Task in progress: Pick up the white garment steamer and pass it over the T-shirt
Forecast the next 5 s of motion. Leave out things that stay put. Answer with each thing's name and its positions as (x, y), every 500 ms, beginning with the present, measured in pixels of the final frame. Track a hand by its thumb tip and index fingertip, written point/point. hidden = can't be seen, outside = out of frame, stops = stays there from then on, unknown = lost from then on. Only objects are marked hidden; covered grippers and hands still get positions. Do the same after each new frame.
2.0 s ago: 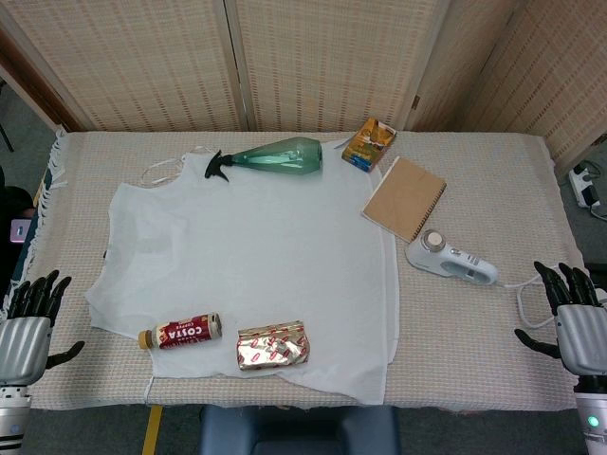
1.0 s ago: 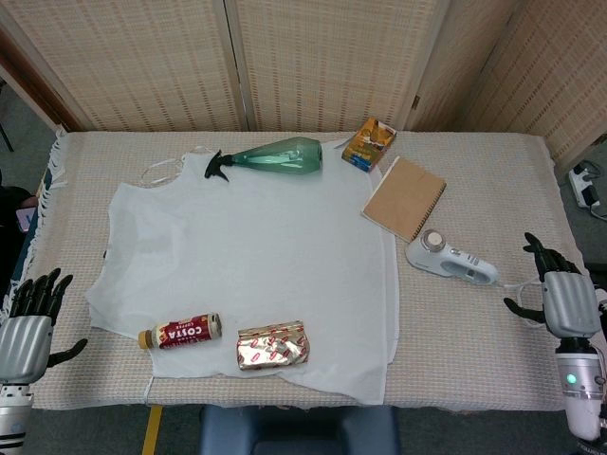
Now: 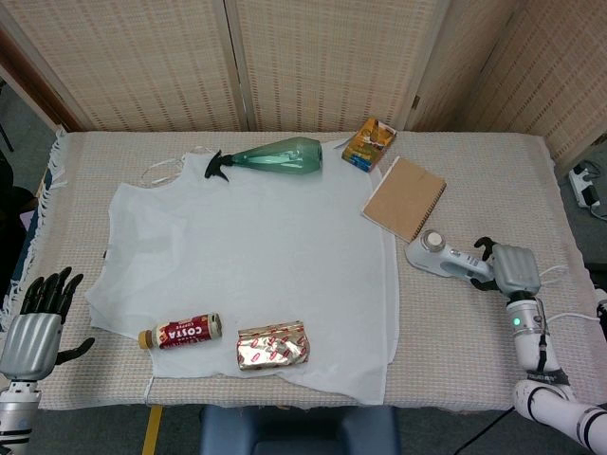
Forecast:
white garment steamer: (448, 260) (448, 260) (448, 261) (433, 265) (396, 264) (350, 267) (334, 273) (351, 267) (353, 260) (333, 266) (345, 260)
left robot hand: (94, 339)/(82, 275) (97, 339)/(86, 276) (102, 337)/(93, 274) (138, 316)/(142, 267) (182, 293)/(197, 265) (211, 292)/(221, 261) (222, 298)/(231, 267) (222, 301)/(232, 270) (223, 301)/(234, 270) (227, 301)/(238, 270) (228, 301)/(238, 271)
right robot hand: (471, 280)/(475, 246) (467, 276)/(470, 243) (456, 272)/(459, 250) (440, 273)/(441, 253) (404, 272)/(404, 251) (355, 273)/(357, 252) (340, 278)/(339, 258) (357, 271)/(356, 252) (359, 265)/(361, 245) (339, 271)/(339, 251) (350, 265)/(350, 245)

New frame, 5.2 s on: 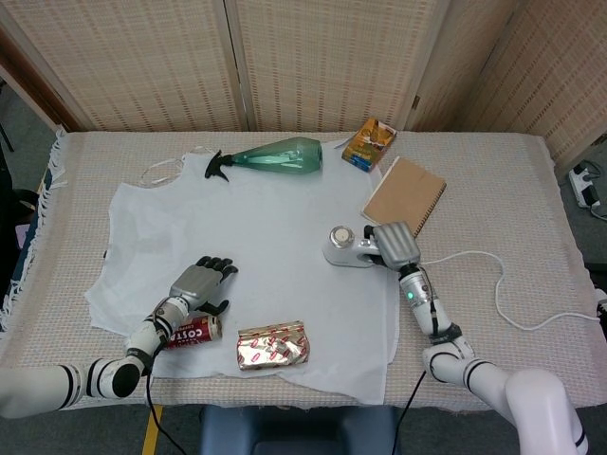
white garment steamer: (361, 251) (344, 261) (324, 272) (345, 262) (351, 259) (309, 282) (329, 301) (352, 303) (352, 289) (355, 299) (389, 320)
right robot hand: (365, 257)/(367, 237) (350, 266)/(350, 247) (331, 277)/(329, 257) (351, 267)/(350, 247) (356, 264)/(356, 244) (316, 287)/(313, 268) (336, 304)/(332, 285) (361, 306)/(357, 286) (361, 293)/(358, 273) (363, 304)/(360, 284) (399, 325)/(395, 304)

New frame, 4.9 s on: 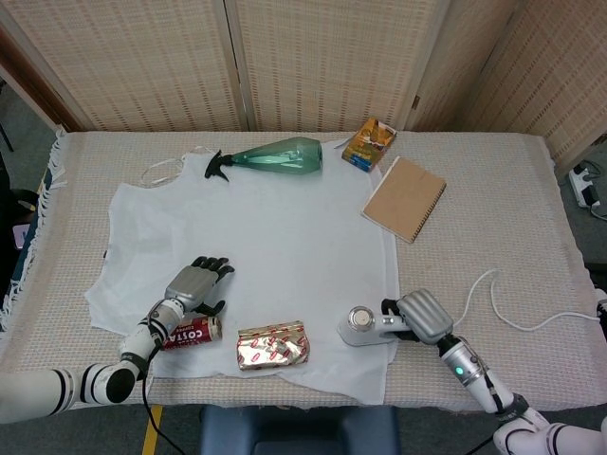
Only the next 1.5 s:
white garment steamer: (379, 328) (428, 286) (454, 278) (460, 279)
left robot hand: (223, 301)/(233, 270) (221, 286)/(230, 250) (184, 278)/(186, 237) (144, 280)/(140, 236)
right robot hand: (389, 333)/(385, 313) (437, 293)/(436, 271) (459, 286)/(462, 245) (480, 294)/(488, 233)

